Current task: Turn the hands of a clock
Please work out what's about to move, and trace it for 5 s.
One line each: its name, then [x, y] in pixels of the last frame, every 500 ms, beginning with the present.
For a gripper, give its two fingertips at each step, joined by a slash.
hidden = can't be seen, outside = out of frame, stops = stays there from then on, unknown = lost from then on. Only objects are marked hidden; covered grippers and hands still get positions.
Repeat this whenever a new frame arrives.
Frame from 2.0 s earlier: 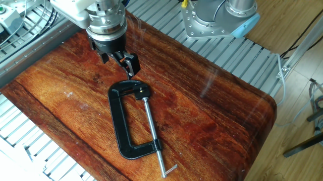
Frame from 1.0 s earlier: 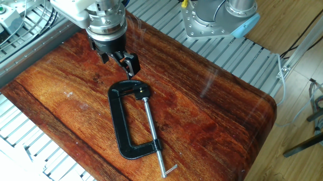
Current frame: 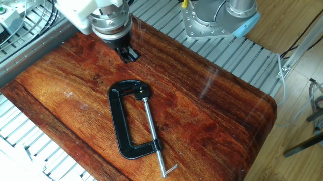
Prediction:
gripper: [125, 58]/[125, 58] [127, 57]/[126, 57] [128, 58]/[127, 58] [125, 60]/[125, 60] [122, 67]/[122, 67] [118, 77]/[118, 77] [116, 90]/[115, 90] [118, 96]/[117, 96] [122, 100]/[122, 100] stops

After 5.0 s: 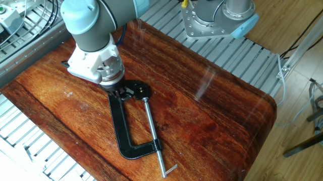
gripper: [123, 101]/[122, 100] [122, 99]/[121, 99] [121, 96]/[120, 96] [121, 94]/[121, 94] [121, 91]/[121, 91] [120, 91]/[120, 91] [119, 96]/[118, 95] [118, 96]/[118, 96] [119, 94]/[119, 94] [120, 90]/[120, 90] [122, 88]/[122, 88]

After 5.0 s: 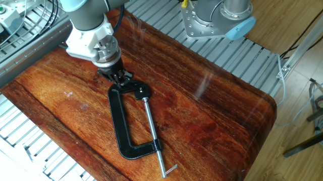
gripper: [122, 87]/[122, 87] [124, 85]/[124, 85] [126, 82]/[126, 82] [127, 80]/[127, 80] [125, 80]/[125, 79] [121, 83]/[121, 83] [116, 84]/[116, 84] [114, 86]/[114, 86] [115, 85]/[114, 85] [116, 83]/[116, 83] [114, 81]/[114, 81]

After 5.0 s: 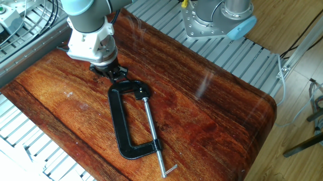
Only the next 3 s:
black clock hand: [132, 82] [132, 82] [132, 82] [133, 81] [137, 78] [141, 77] [141, 77]
gripper: [114, 81]/[114, 81] [116, 82]/[116, 82] [119, 79]/[118, 79] [122, 77]/[122, 77] [132, 75]/[131, 75] [137, 74]/[137, 74] [125, 67]/[125, 67]

